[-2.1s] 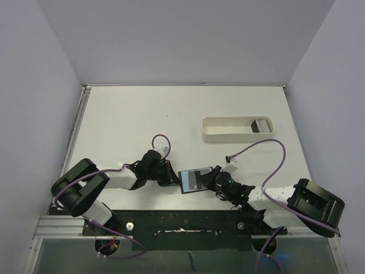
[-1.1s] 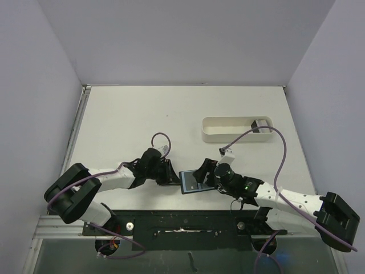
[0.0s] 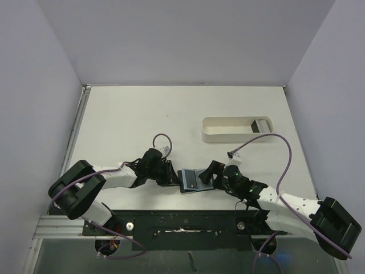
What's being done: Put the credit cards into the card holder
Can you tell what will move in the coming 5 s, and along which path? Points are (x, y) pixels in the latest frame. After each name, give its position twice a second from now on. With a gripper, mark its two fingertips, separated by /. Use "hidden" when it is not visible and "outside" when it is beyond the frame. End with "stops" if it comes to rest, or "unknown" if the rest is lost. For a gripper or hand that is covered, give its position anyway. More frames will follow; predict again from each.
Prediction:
black card holder: (197, 180) (193, 180) (189, 179) stops
robot's left gripper: (179, 184)/(181, 183) (180, 184)/(181, 183) (179, 183)/(180, 183) (172, 176)/(175, 175) (168, 174)/(171, 173) (170, 180)/(171, 180) (169, 171)/(170, 170) (184, 157)/(185, 156) (185, 166)/(186, 166) (182, 169)/(183, 168) (182, 168)/(183, 168)
robot's right gripper: (200, 176)/(213, 180) (195, 171)/(206, 175) (187, 176)/(197, 179) (182, 174)/(192, 176) (184, 179)/(189, 179) (184, 179)/(187, 179) (176, 176)/(179, 175) (174, 176)/(177, 176) stops

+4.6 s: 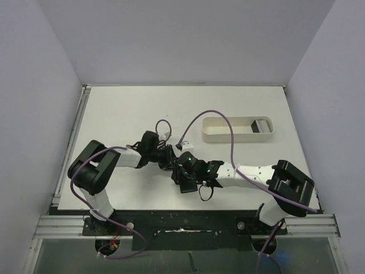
black card holder: (188, 180) (188, 180) (188, 180) (188, 180) (189, 180) (190, 180) (191, 181) (193, 183) (193, 183) (196, 184) (197, 186)
robot's left gripper: (182, 168)/(183, 168) (182, 168)/(183, 168) (182, 168)/(183, 168) (182, 168)/(183, 168) (181, 170)/(181, 169) (181, 170)/(182, 170) (182, 169)/(183, 169) (185, 171)/(186, 171) (184, 171)/(185, 171) (185, 171)/(187, 171) (187, 174)/(190, 173)
robot's right gripper: (172, 177)/(175, 176) (173, 177)/(175, 177) (174, 178)/(175, 178) (177, 178)/(177, 178) (183, 178)/(183, 178) (188, 179)/(188, 179) (189, 178)/(189, 178) (190, 177)/(190, 177) (190, 177)/(190, 177) (192, 180)/(192, 180) (193, 181)/(193, 181)

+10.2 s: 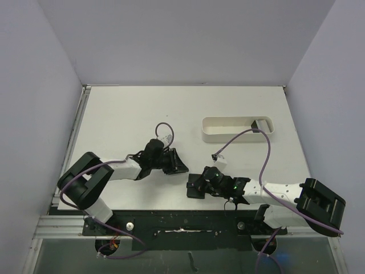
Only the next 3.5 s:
robot's left gripper: (186, 171)/(188, 170) (193, 178)/(193, 178) (193, 182)/(193, 182) (192, 182)/(192, 182) (190, 178)/(191, 178) (170, 150)/(182, 149) (152, 150)/(165, 149) (148, 153)/(162, 151)
robot's right gripper: (195, 184)/(195, 184) (195, 184)/(195, 184) (195, 183)/(195, 183) (195, 184)/(195, 184) (193, 178)/(197, 179) (200, 159)/(218, 163) (233, 155)/(250, 162) (235, 158)/(252, 166)

